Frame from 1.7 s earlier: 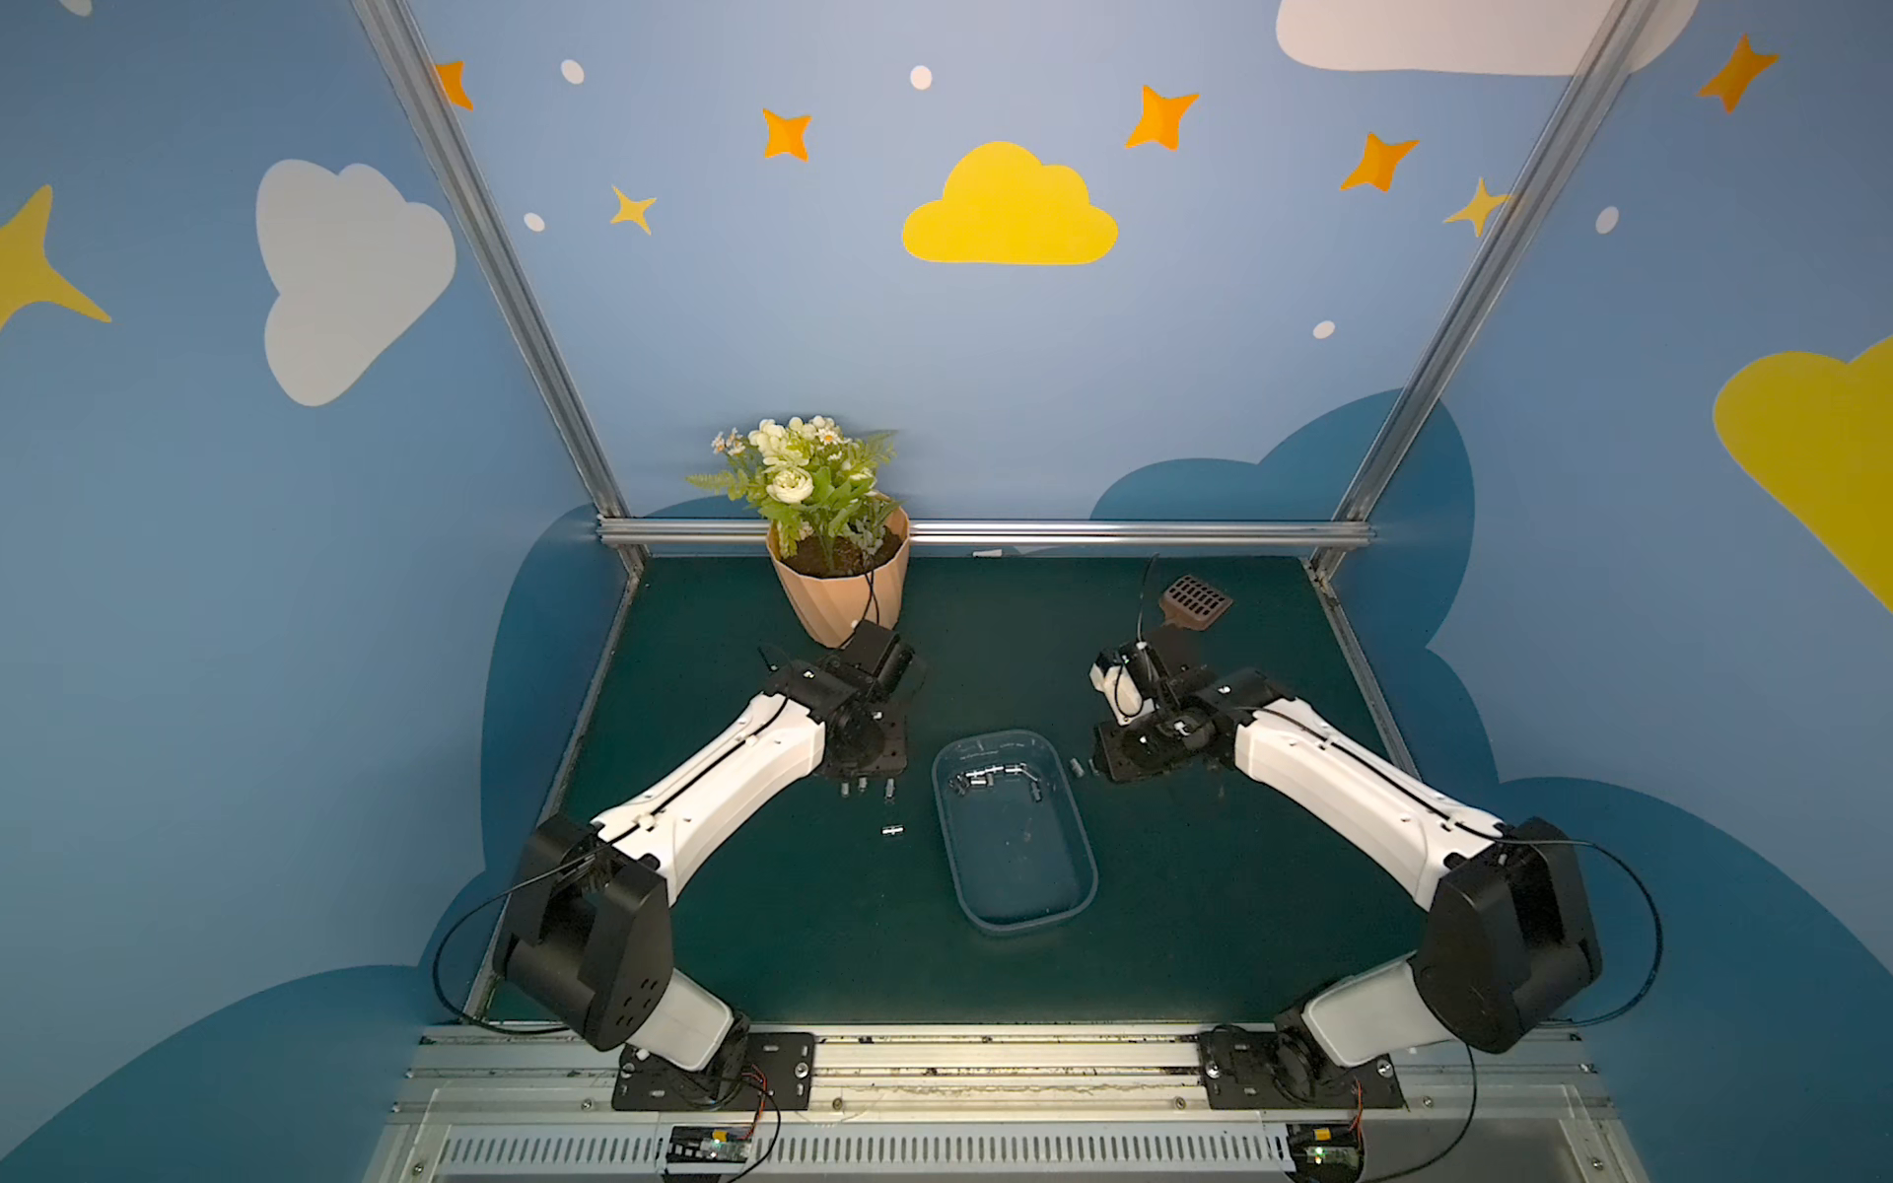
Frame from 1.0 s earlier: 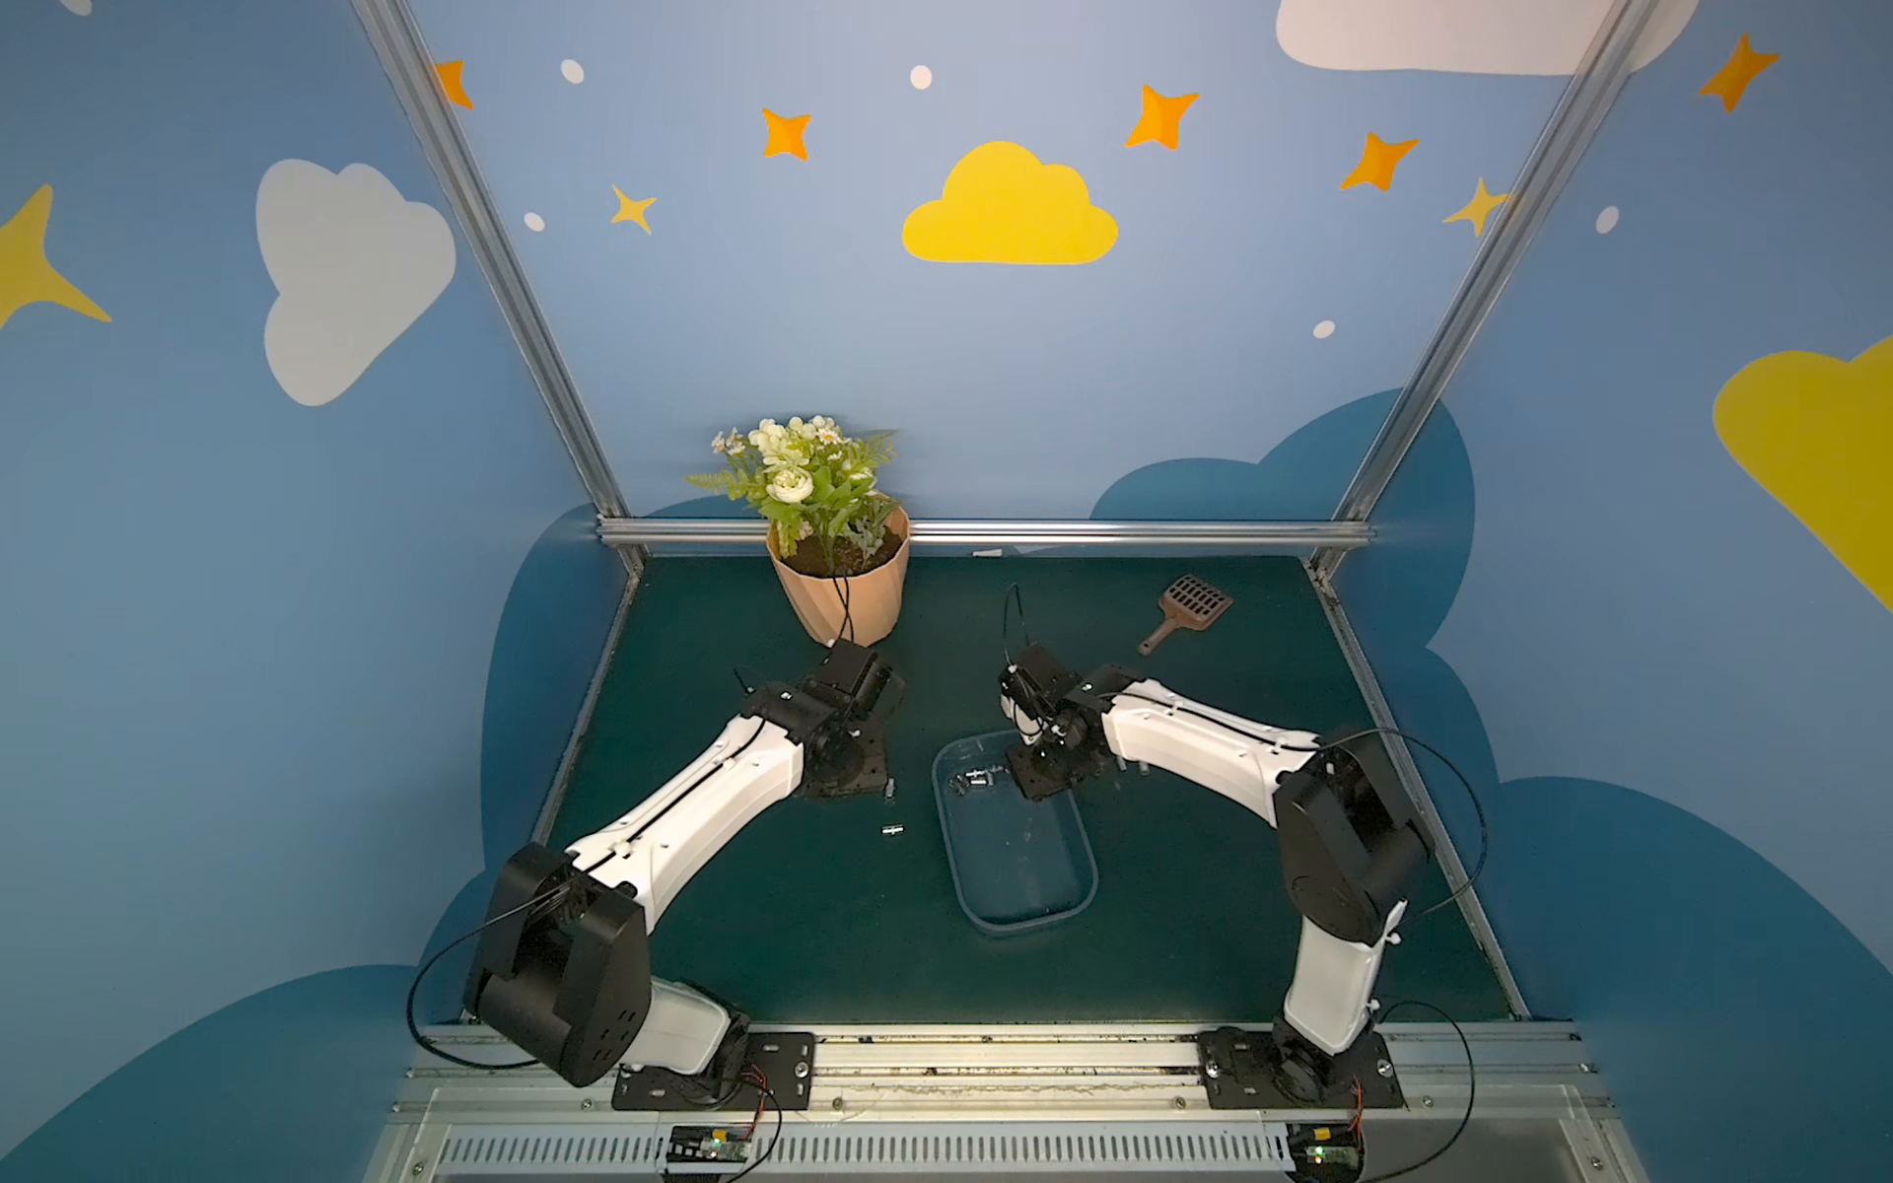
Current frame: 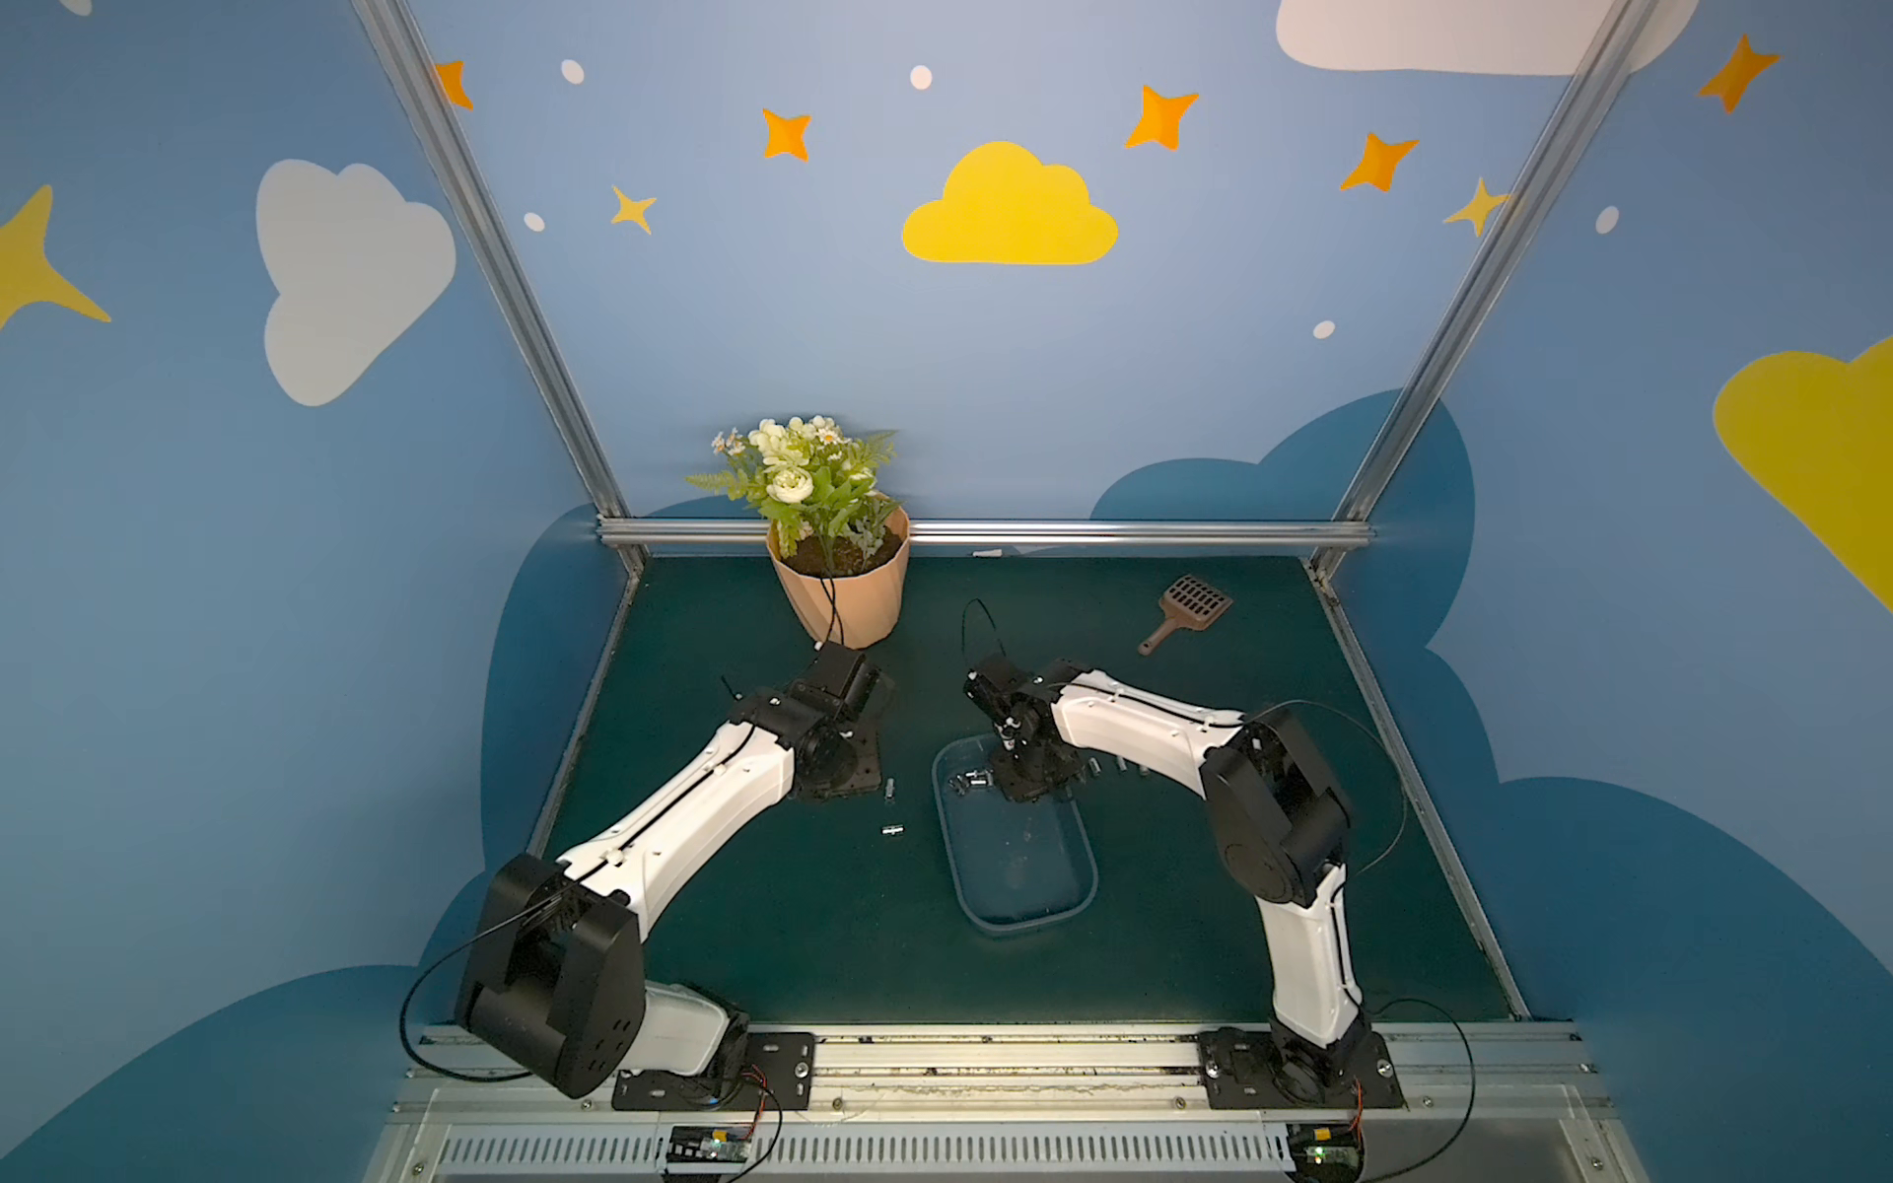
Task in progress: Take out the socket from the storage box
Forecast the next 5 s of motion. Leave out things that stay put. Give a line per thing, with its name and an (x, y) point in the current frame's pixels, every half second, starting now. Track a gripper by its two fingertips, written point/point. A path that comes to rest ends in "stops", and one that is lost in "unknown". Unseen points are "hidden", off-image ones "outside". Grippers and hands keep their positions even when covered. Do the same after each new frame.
right gripper: (1021, 790)/(1035, 784) (1021, 791)/(1032, 787) (1021, 793)/(1029, 790) (1064, 779)/(1073, 777) (1136, 757)/(1145, 757) (1173, 761)/(1182, 761) (1165, 766)/(1174, 766) (1162, 766)/(1171, 766) (1159, 766)/(1169, 766) (1159, 761)/(1174, 761) (1175, 751)/(1193, 751)

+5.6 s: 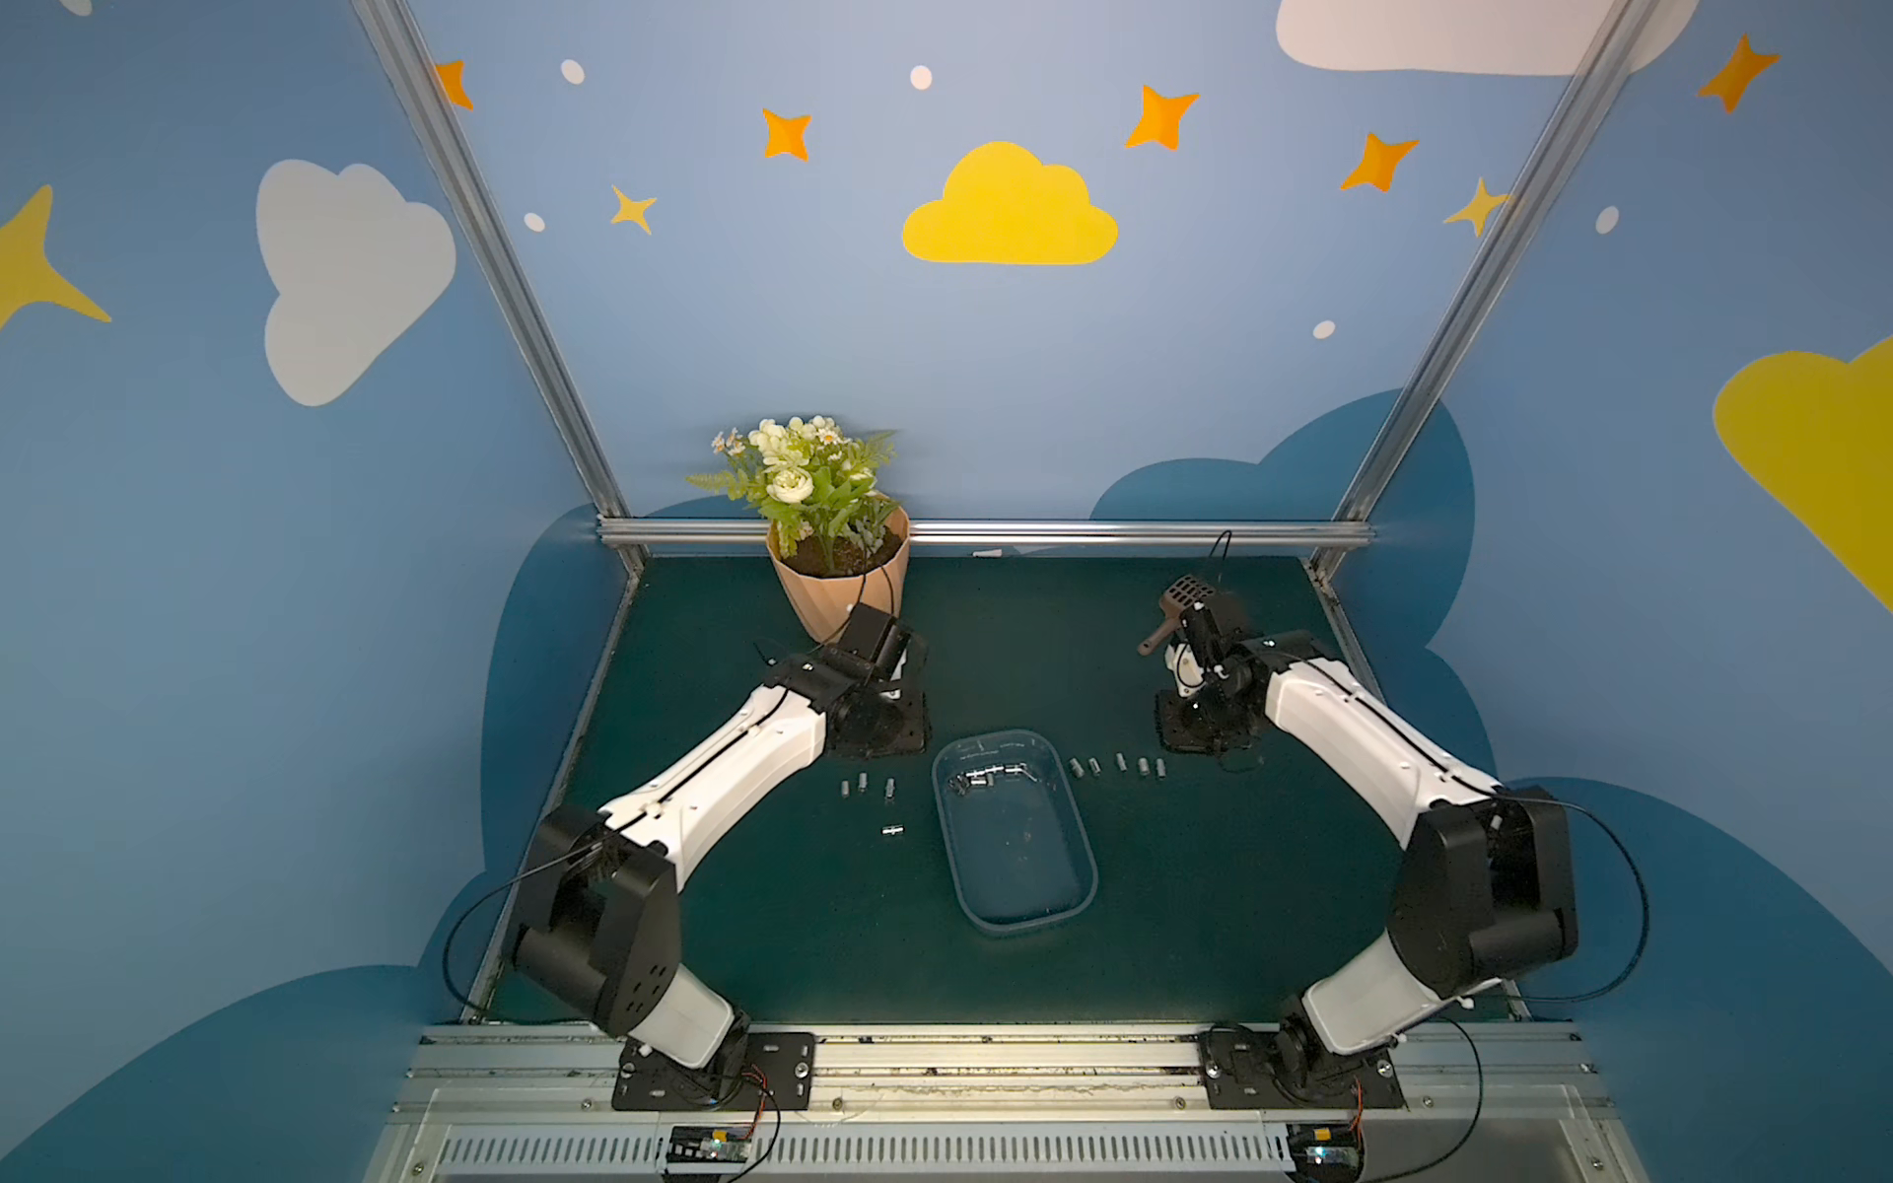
left gripper: (879, 751)/(896, 751) (941, 731)/(958, 731) (973, 745)/(991, 745) (976, 763)/(992, 763) (979, 780)/(994, 780) (981, 783)/(994, 783) (983, 782)/(994, 782) (985, 781)/(994, 781) (985, 781)/(994, 781) (958, 772)/(967, 772) (918, 772)/(926, 772)

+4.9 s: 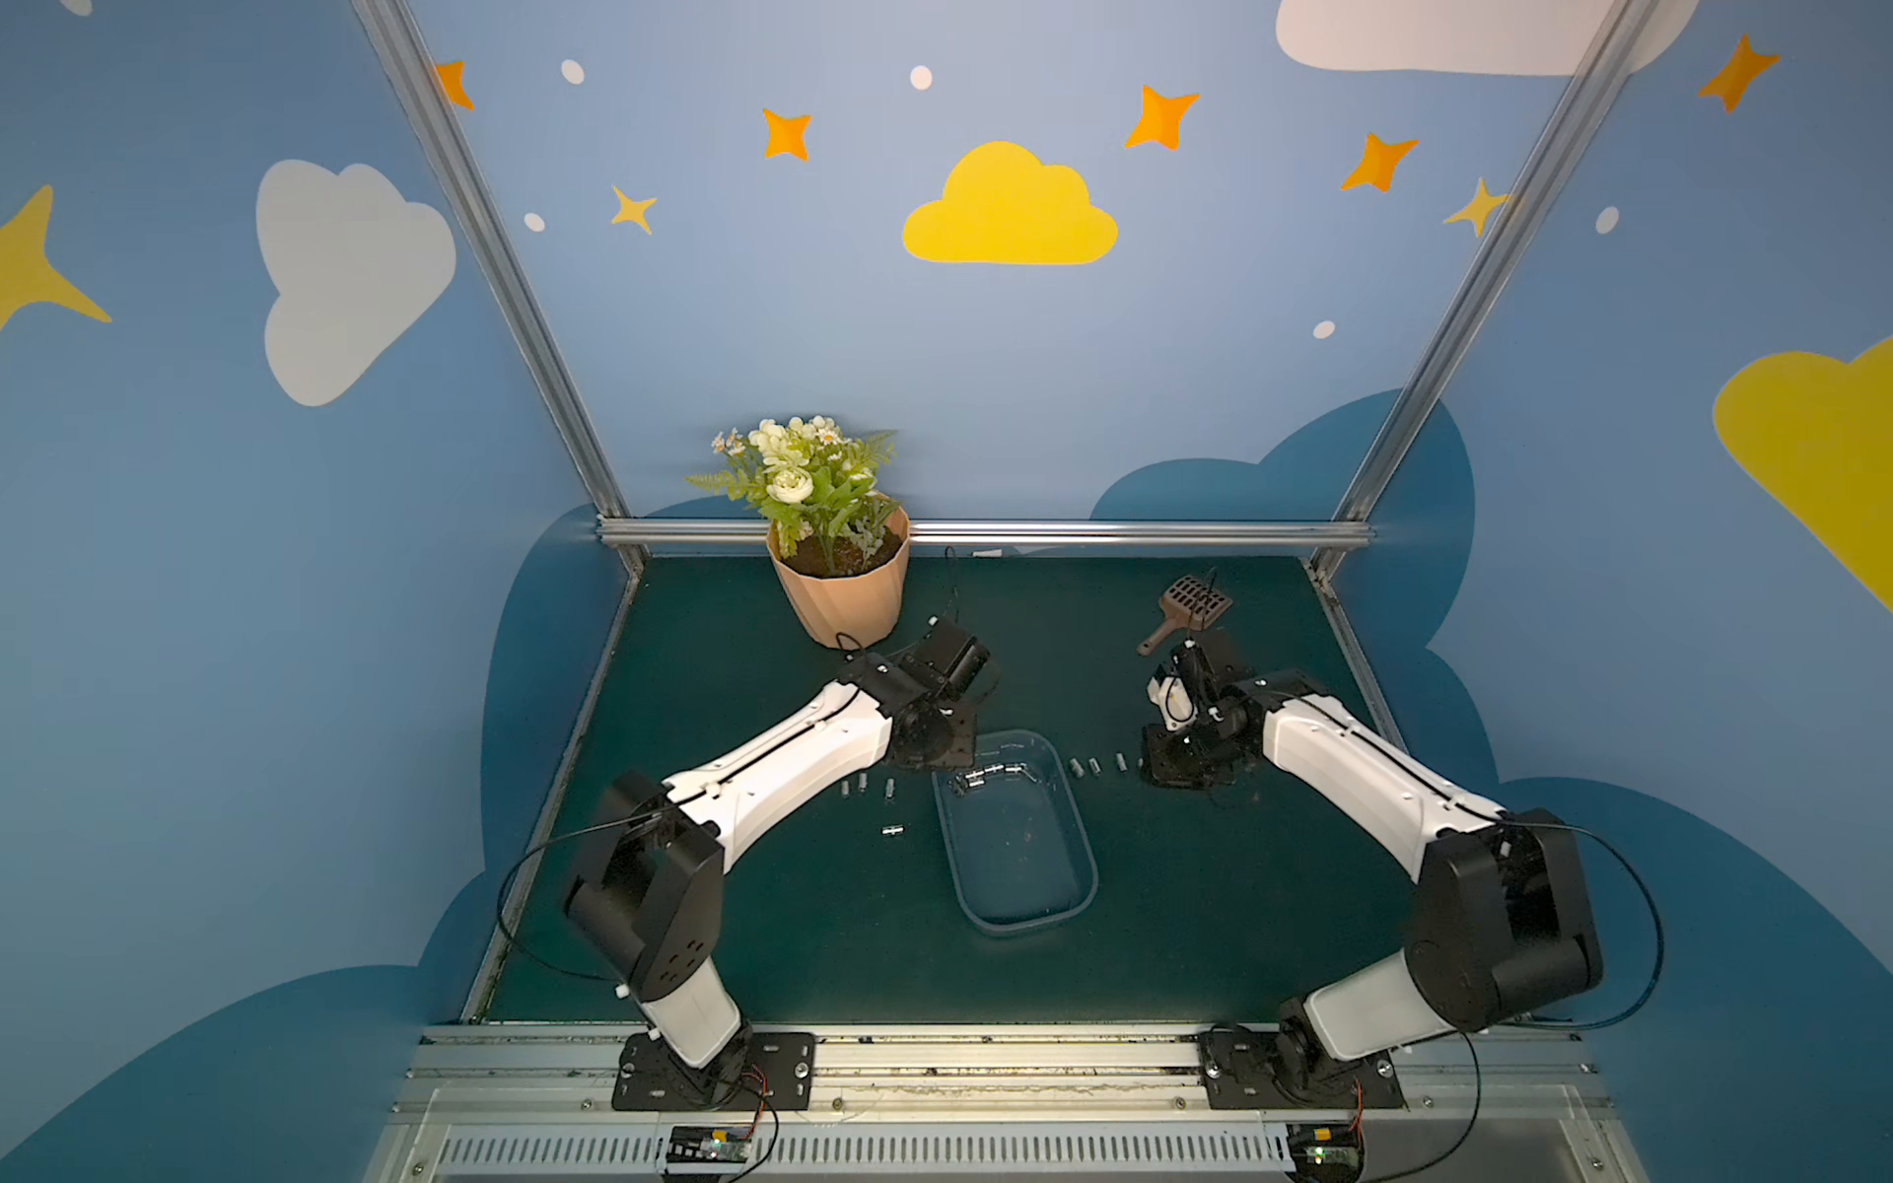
left gripper: (932, 763)/(941, 763) (861, 807)/(870, 807) (862, 823)/(871, 823) (861, 825)/(871, 825) (859, 818)/(871, 818) (853, 801)/(869, 801) (848, 788)/(866, 788) (843, 792)/(861, 792) stops
right gripper: (1168, 781)/(1186, 781) (1162, 781)/(1180, 781) (1161, 782)/(1179, 782) (1157, 781)/(1175, 781) (1152, 776)/(1170, 776) (1148, 772)/(1166, 772) (1137, 768)/(1155, 767) (1100, 762)/(1118, 758) (1060, 760)/(1077, 754) (1007, 775)/(1023, 769) (979, 787)/(994, 781)

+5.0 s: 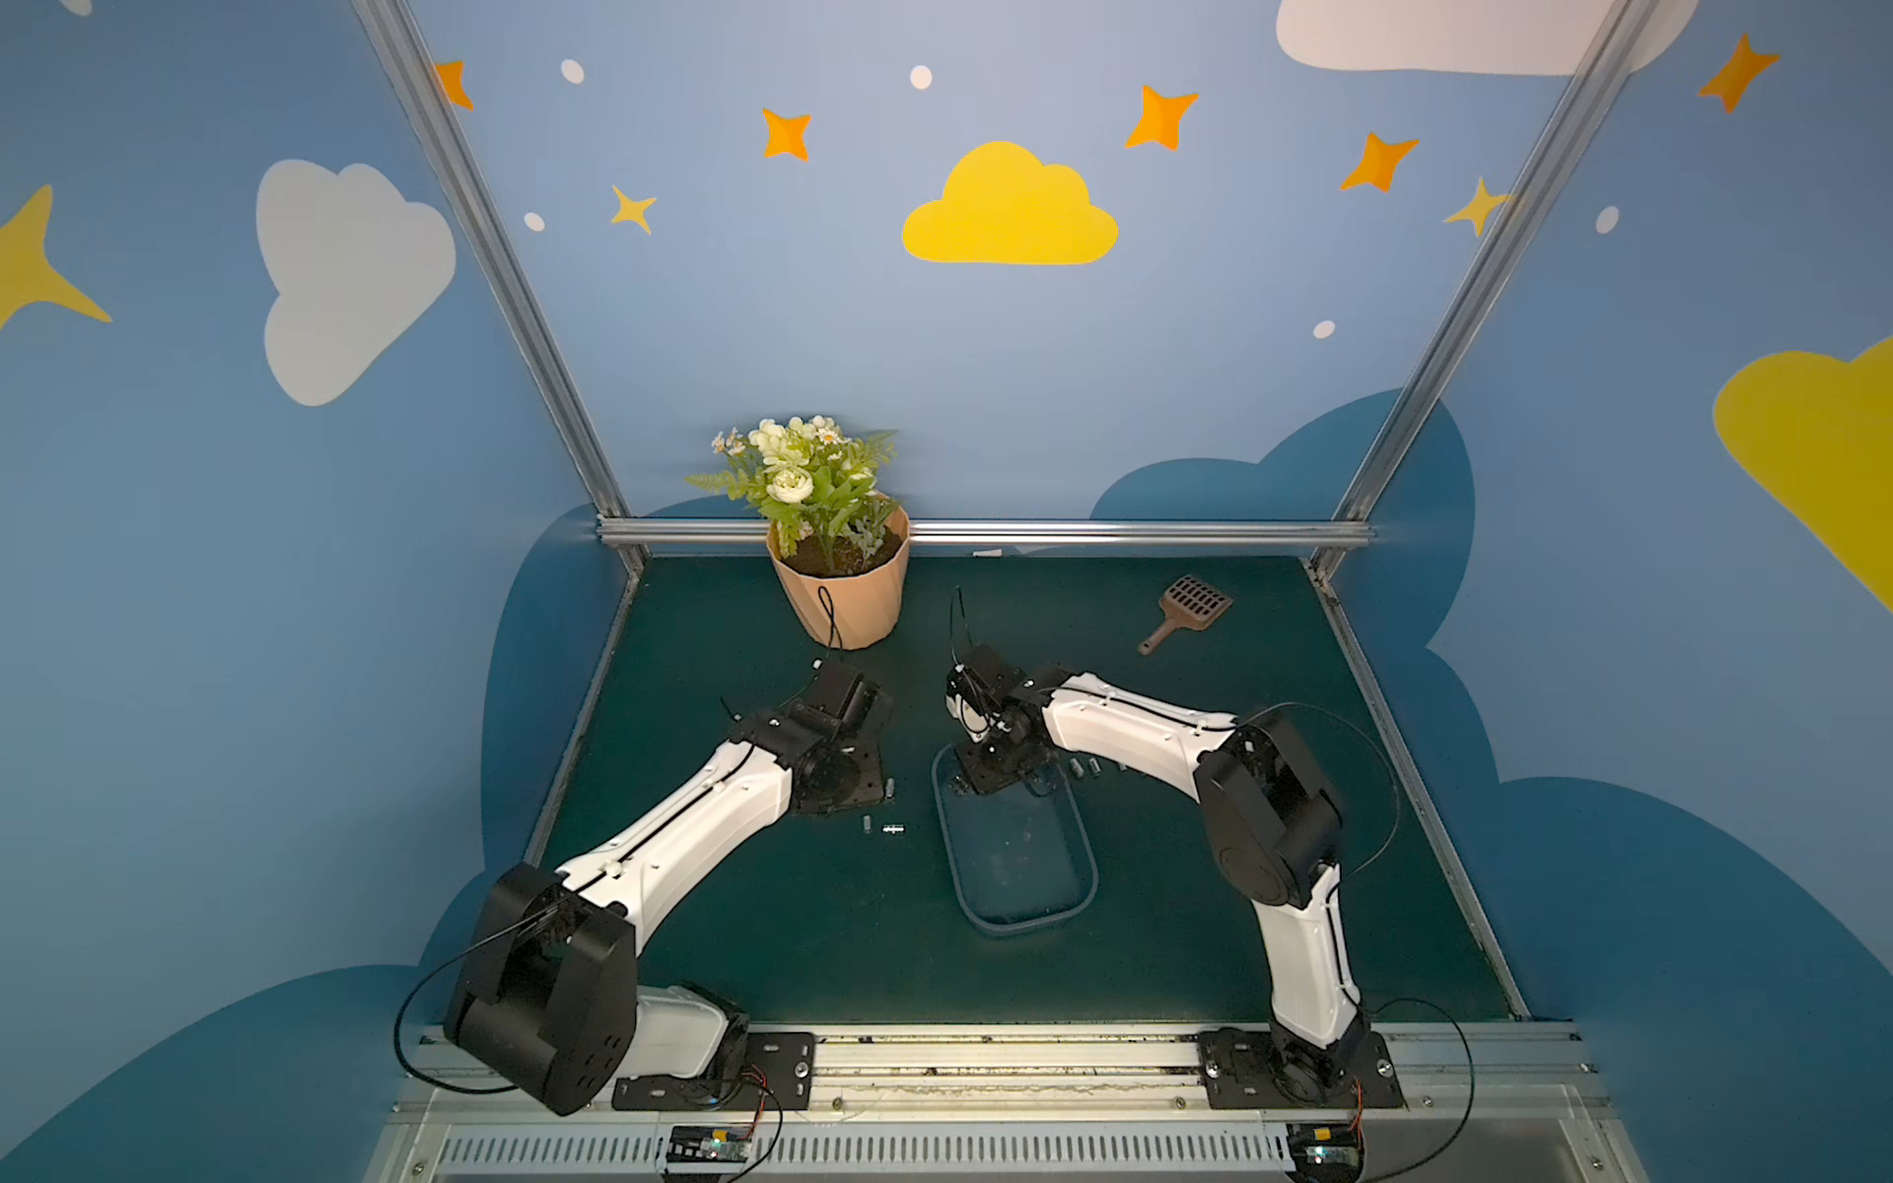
right gripper: (979, 787)/(994, 781) (973, 790)/(988, 784) (970, 787)/(979, 784) (984, 779)/(993, 776) (997, 772)/(1006, 769) (1065, 751)/(1074, 748) (1132, 785)/(1141, 784) (1138, 807)/(1149, 805) stops

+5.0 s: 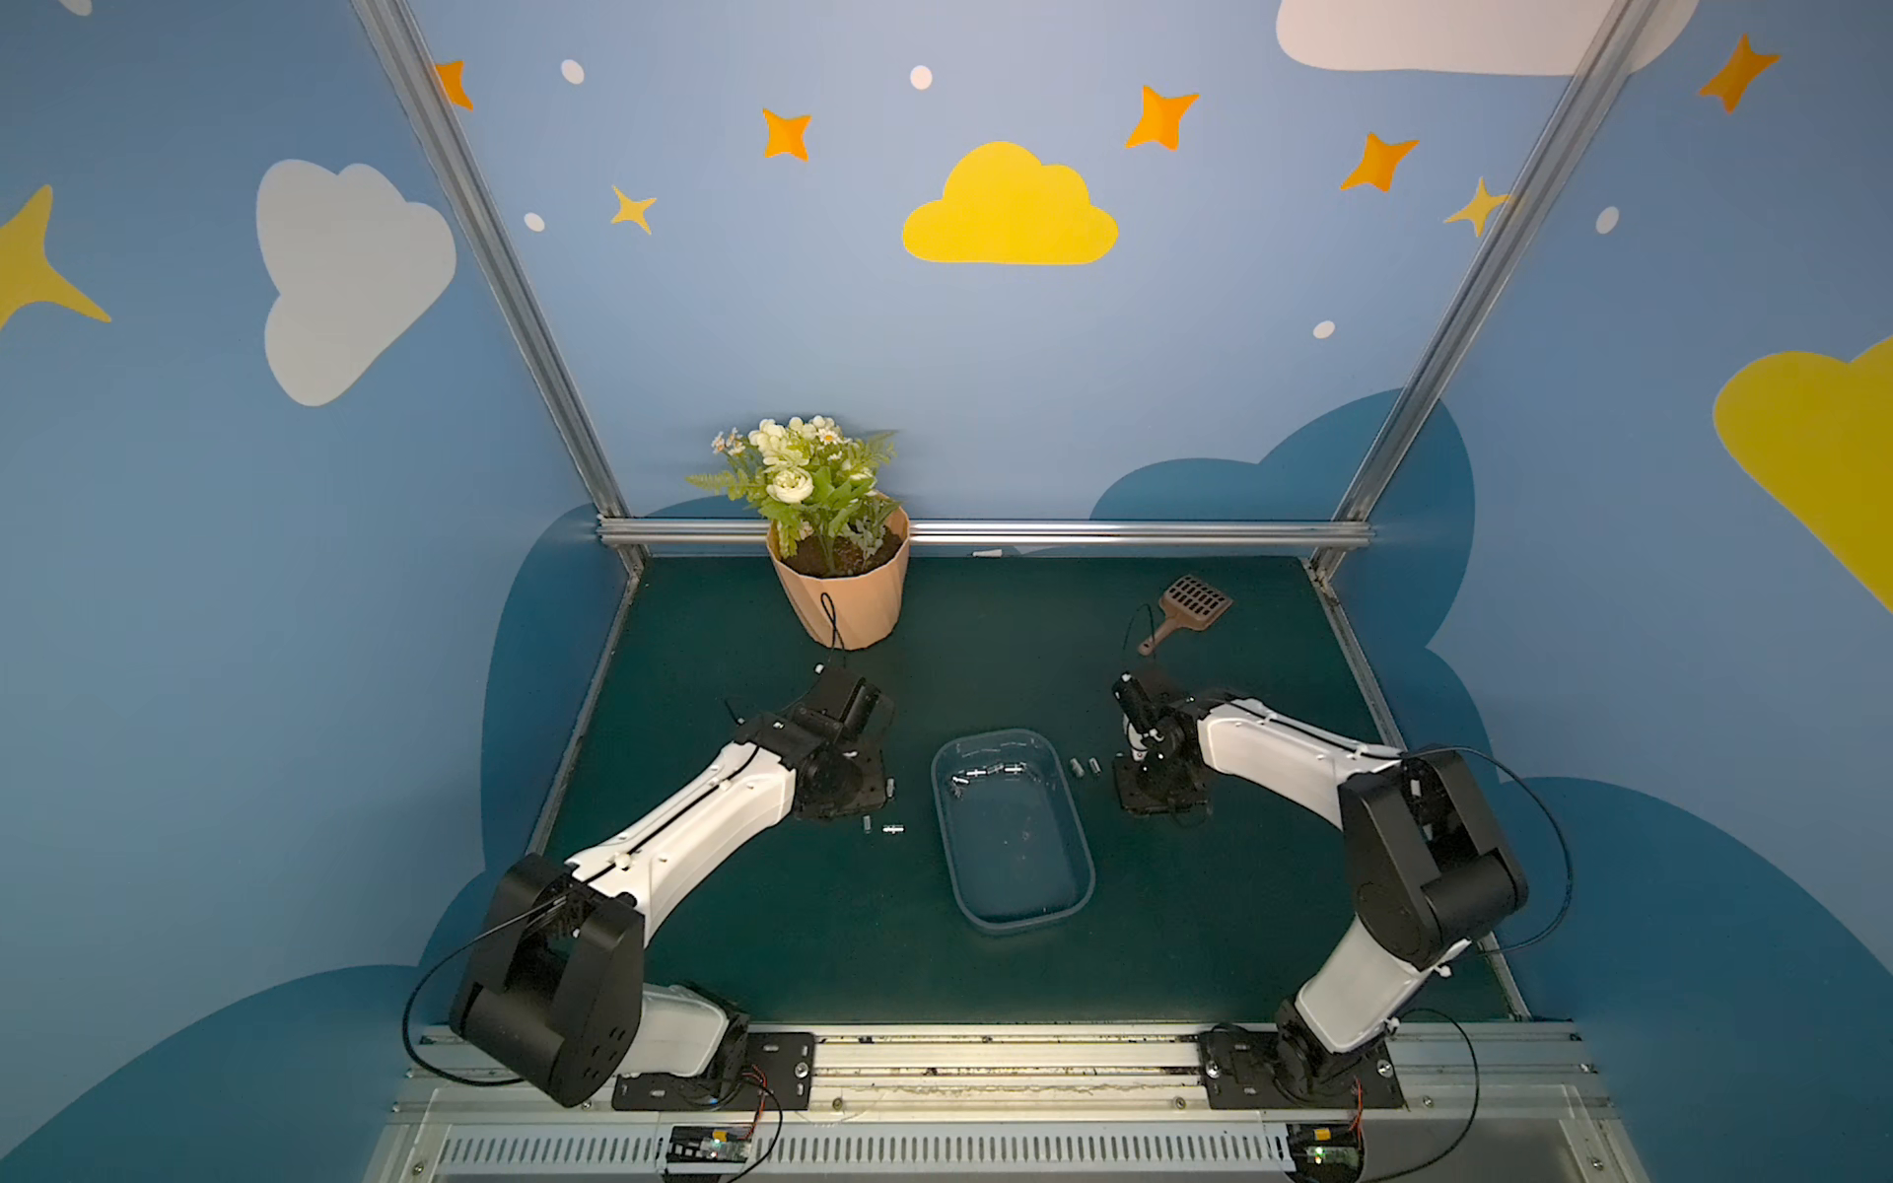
left gripper: (840, 810)/(858, 810) (859, 796)/(877, 796) (879, 781)/(896, 781) (909, 774)/(927, 775) (958, 780)/(975, 782) (970, 778)/(987, 781) (973, 775)/(990, 778) (977, 771)/(992, 774) (983, 772)/(998, 775) stops

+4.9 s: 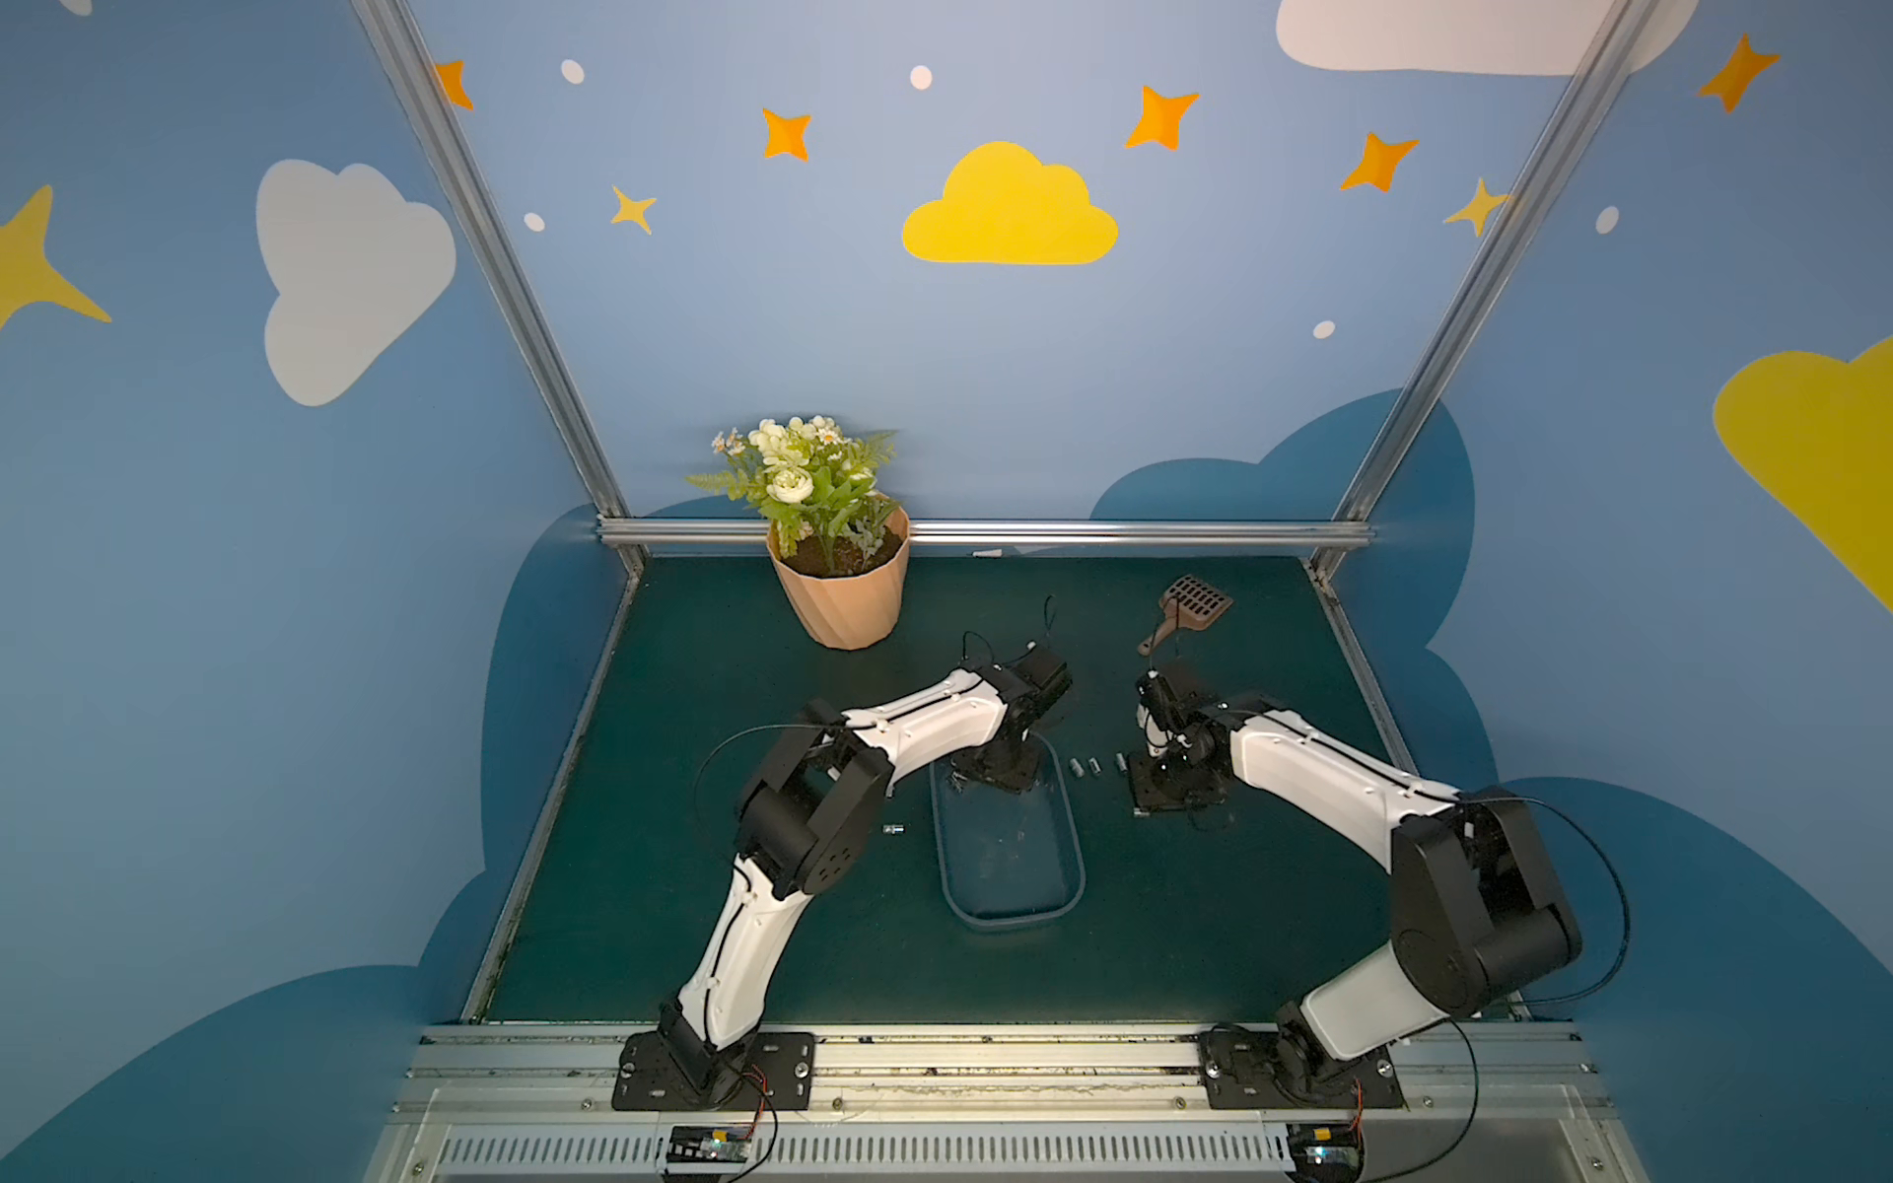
small metal socket: hidden hidden hidden (1019, 796) (1026, 836) (1030, 869) (1032, 896) stops
left gripper: (991, 778)/(1006, 781) (1006, 769)/(1021, 775) (1021, 768)/(1032, 774) (1020, 767)/(1029, 773) (1017, 772)/(1026, 778) (1015, 763)/(1024, 769) (1009, 742)/(1017, 748) (905, 754)/(914, 757) (831, 810)/(840, 810) stops

